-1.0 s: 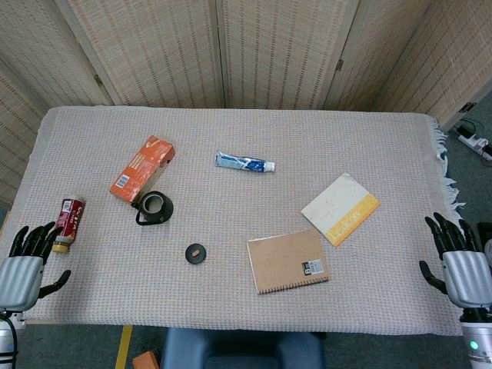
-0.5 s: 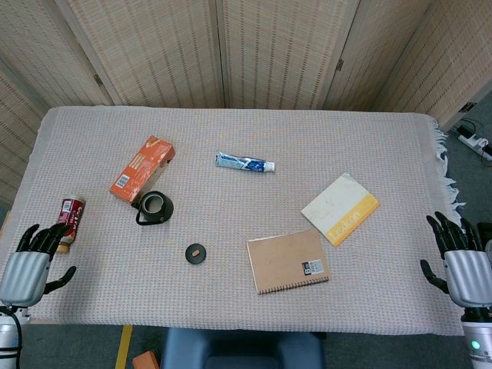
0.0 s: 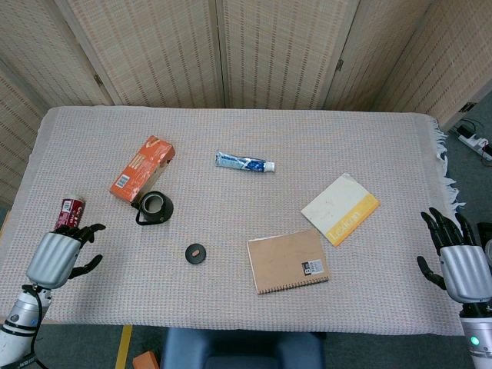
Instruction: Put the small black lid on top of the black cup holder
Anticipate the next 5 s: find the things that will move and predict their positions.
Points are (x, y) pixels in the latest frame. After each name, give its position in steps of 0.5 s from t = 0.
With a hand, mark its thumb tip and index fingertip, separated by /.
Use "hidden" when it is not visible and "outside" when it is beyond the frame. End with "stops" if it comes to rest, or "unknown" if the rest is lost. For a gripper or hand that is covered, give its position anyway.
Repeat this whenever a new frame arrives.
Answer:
small black round lid: (195, 254) (195, 254) (195, 254) (195, 254) (195, 254) (195, 255) (194, 256) (191, 251) (171, 213) (159, 199) (153, 198)
left robot hand: (101, 256)/(105, 227) (136, 261)/(148, 228) (168, 268)/(188, 241) (184, 268)/(208, 242) (187, 267)/(206, 243) (192, 261)/(204, 247) (194, 259)/(202, 249) (190, 254)/(198, 243) (169, 216)/(174, 206) (157, 203)/(162, 193) (150, 202)/(154, 193)
right robot hand: (419, 258)/(422, 213) (421, 258)/(425, 213) (421, 257)/(424, 212) (420, 258)/(424, 214) (421, 259)/(425, 214) (423, 260)/(428, 215) (424, 260)/(428, 215) (423, 259)/(427, 215) (424, 261)/(430, 218) stops

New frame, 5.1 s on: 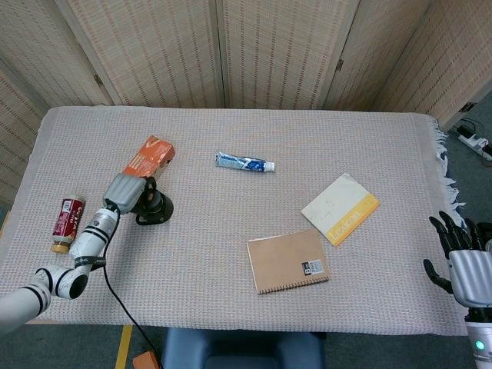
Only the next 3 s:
left robot hand: (149, 202)/(153, 194) (150, 203)/(154, 194) (150, 203)/(154, 194) (147, 205)/(155, 191) (143, 207)/(158, 185) (140, 204)/(154, 179) (133, 194)/(134, 165)
right robot hand: (425, 260)/(430, 218) (428, 260)/(433, 217) (429, 260)/(436, 216) (430, 259)/(437, 216) (430, 258)/(438, 214) (431, 258)/(438, 214) (436, 258)/(444, 214)

